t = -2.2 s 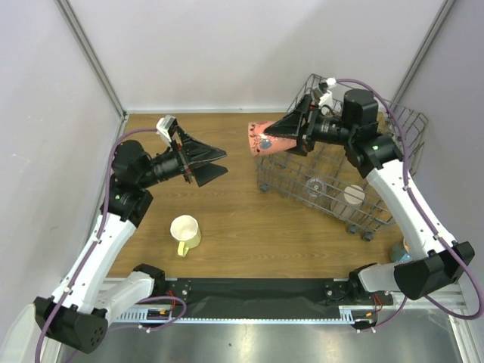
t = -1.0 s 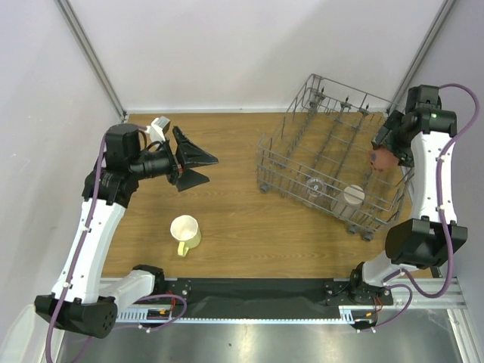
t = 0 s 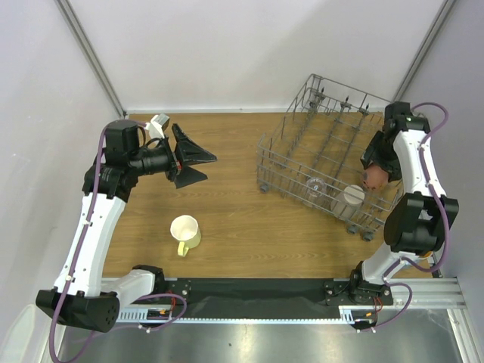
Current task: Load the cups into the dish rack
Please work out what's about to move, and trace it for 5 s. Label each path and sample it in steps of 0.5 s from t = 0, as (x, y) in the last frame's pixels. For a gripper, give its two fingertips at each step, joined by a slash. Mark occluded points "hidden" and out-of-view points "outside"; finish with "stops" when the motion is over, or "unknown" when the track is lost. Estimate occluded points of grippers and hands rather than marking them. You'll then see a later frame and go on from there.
pink mug: (377, 174) (372, 181) (369, 184) (369, 184) (371, 183) (371, 181) (371, 181) (371, 181) hidden hidden hidden
pale yellow mug: (185, 232) (185, 232) (185, 232) (185, 232) (185, 232) (185, 232) (185, 232) (185, 232) (185, 232) (186, 232) (192, 224)
robot's left gripper: (207, 176)/(215, 158) (206, 176)/(215, 158) (204, 172)/(213, 154) (204, 173)/(212, 154) (204, 177)/(212, 158) (199, 181)/(211, 163) (200, 200)/(225, 190) (188, 229)/(217, 220) (188, 230)/(213, 225) (194, 232)/(209, 229) (200, 227)/(202, 226)
robot's right gripper: (368, 169)/(390, 180) (364, 176)/(385, 186) (360, 180)/(380, 189) (359, 180)/(380, 189) (359, 182)/(384, 193) (371, 152)/(398, 166) (324, 134)/(352, 144) (297, 168)/(323, 174) (314, 185)/(336, 191) stops

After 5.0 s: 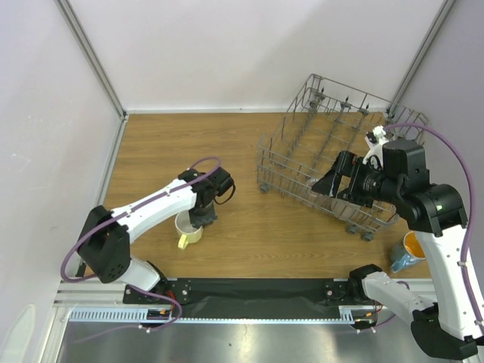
pale yellow mug: (189, 227) (231, 184) (264, 171) (277, 173) (290, 176) (297, 177) (299, 179) (299, 182) (297, 185) (313, 167) (335, 140)
robot's left gripper: (200, 226)/(202, 226) (239, 174)/(241, 174) (266, 157)/(266, 156) (279, 166)/(279, 165) (290, 171)/(290, 170) (294, 169)/(294, 168) (296, 173)/(295, 172) (296, 178)/(296, 177) (296, 182)/(292, 173) (248, 186)/(250, 170) (237, 198)/(243, 180)
robot's right gripper: (313, 187)/(337, 194) (303, 186)/(324, 191) (294, 181)/(305, 179) (296, 179)/(303, 173) (296, 180)/(303, 172) (298, 181)/(304, 172) (300, 188)/(303, 176) (301, 189)/(302, 179) (299, 189)/(300, 182) (297, 168)/(309, 169) (327, 135)/(346, 147)

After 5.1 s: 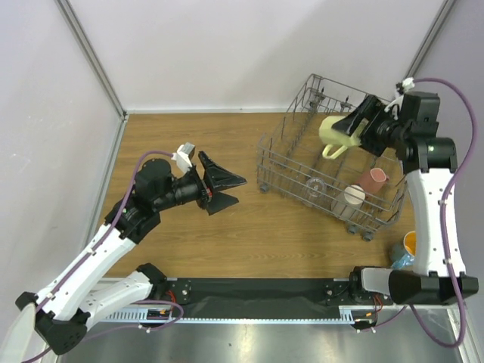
pale yellow mug: (341, 133) (357, 137) (356, 148) (349, 155) (343, 161) stops
robot's left gripper: (238, 199)/(245, 180) (233, 200)/(243, 182) (222, 205)/(233, 186) (215, 199)/(226, 179) (210, 193)/(220, 173) (207, 189)/(217, 169) (208, 189)/(218, 170) (210, 186)/(220, 167) (213, 183)/(223, 164) (212, 178)/(224, 161) (213, 178)/(224, 161)
robot's right gripper: (336, 127)/(353, 140) (354, 131)/(374, 145) (348, 140)/(368, 152) (341, 145)/(361, 156) (335, 155)/(355, 163) (335, 157)/(355, 165) (336, 153)/(360, 162) (353, 140)/(379, 152) (410, 154)/(423, 170) (436, 201)/(442, 215) (416, 221)/(422, 233)

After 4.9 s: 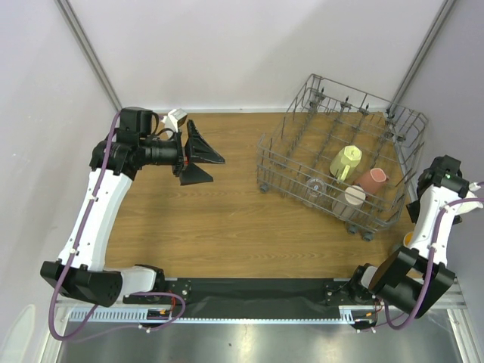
blue butterfly mug: (411, 250) (411, 250) (411, 250) hidden (445, 181) (368, 122) (300, 105) (281, 110) (264, 117) (261, 120) (259, 131)
robot's left gripper: (213, 178)/(224, 161) (213, 178)/(224, 161) (213, 178)/(223, 161) (213, 179)/(223, 162) (213, 176)/(224, 159) (224, 167)/(230, 150) (246, 154)/(250, 145) (254, 142)/(260, 137) (263, 140)/(268, 136) (262, 142)/(264, 141) (257, 151)/(260, 150)
robot's right gripper: (416, 223)/(422, 235) (414, 223)/(419, 234) (410, 235)/(412, 240) (411, 234)/(411, 235) (455, 166)/(455, 167) (383, 107)/(383, 108) (316, 90)/(315, 91) (289, 97)/(289, 98) (278, 101)/(278, 102) (275, 104)/(274, 106) (273, 114)/(268, 127)

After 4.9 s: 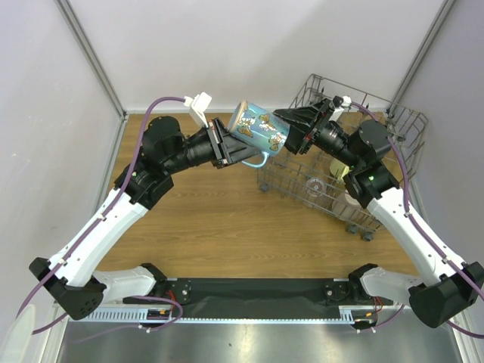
blue butterfly mug: (259, 131) (254, 142) (244, 171) (249, 210) (252, 228) (252, 229) (252, 228) (252, 228) (252, 228) (255, 221) (261, 203)
robot's left gripper: (257, 151)/(260, 150) (247, 158)/(256, 154) (181, 175)/(199, 171) (181, 185)/(194, 181) (174, 191)/(185, 187) (173, 193)/(185, 188) (178, 206)/(193, 198) (219, 223)/(239, 219) (232, 226)/(247, 223) (239, 226)/(240, 226) (240, 211)/(242, 211)
robot's right gripper: (274, 112)/(268, 126) (266, 120)/(266, 121) (235, 169)/(236, 169) (237, 228)/(239, 227) (239, 231)/(240, 231) (231, 235)/(248, 227) (242, 199)/(264, 192) (299, 189)/(322, 190) (314, 192)/(339, 194) (313, 197)/(341, 198) (303, 196)/(329, 197)

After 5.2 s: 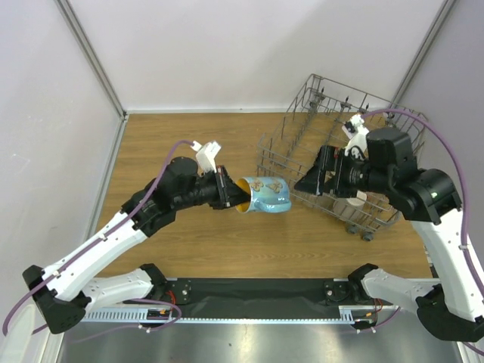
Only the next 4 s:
blue butterfly mug: (264, 195) (271, 156) (279, 147) (292, 145) (292, 144) (301, 142) (318, 137) (339, 133) (336, 132)
robot's left gripper: (249, 197)/(250, 197) (258, 152)/(259, 152) (268, 139)/(269, 140) (279, 137)/(280, 138) (277, 136)/(279, 137) (238, 129)/(260, 141) (192, 153)/(216, 159) (176, 179)/(201, 188) (175, 183)/(202, 196)
robot's right gripper: (296, 186)/(319, 188) (290, 170)/(300, 178) (291, 158)/(290, 171) (291, 159)/(290, 170) (290, 164)/(290, 168) (293, 160)/(292, 164) (313, 150)/(316, 153) (334, 144)/(338, 147) (327, 141)/(332, 143)

